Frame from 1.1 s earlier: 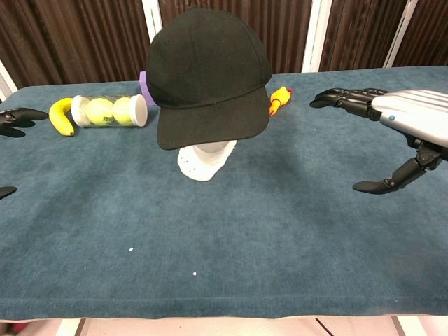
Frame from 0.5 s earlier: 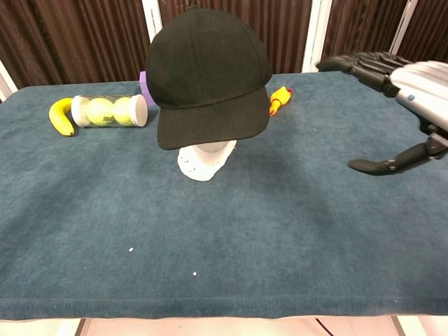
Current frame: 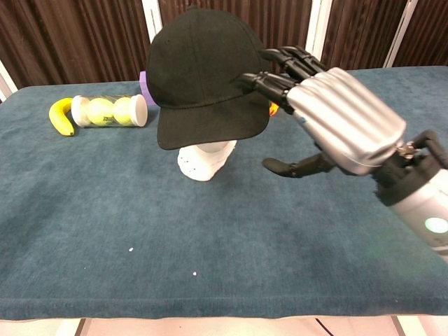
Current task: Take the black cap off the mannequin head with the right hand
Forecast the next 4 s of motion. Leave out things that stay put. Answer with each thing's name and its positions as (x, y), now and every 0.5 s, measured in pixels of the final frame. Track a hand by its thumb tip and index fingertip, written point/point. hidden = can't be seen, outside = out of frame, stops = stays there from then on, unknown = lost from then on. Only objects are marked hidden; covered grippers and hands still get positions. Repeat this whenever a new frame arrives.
black baseball cap: (209, 78) (209, 78) (209, 76) (207, 54) (204, 7) hidden hidden (350, 98) (347, 138)
right robot hand: (263, 162)/(235, 83) (221, 150)/(206, 96) (211, 134)/(211, 106) (214, 101)/(231, 94) (209, 41)/(234, 39) (218, 2)/(242, 0) outside (362, 126)/(375, 118) (395, 222)/(356, 154)

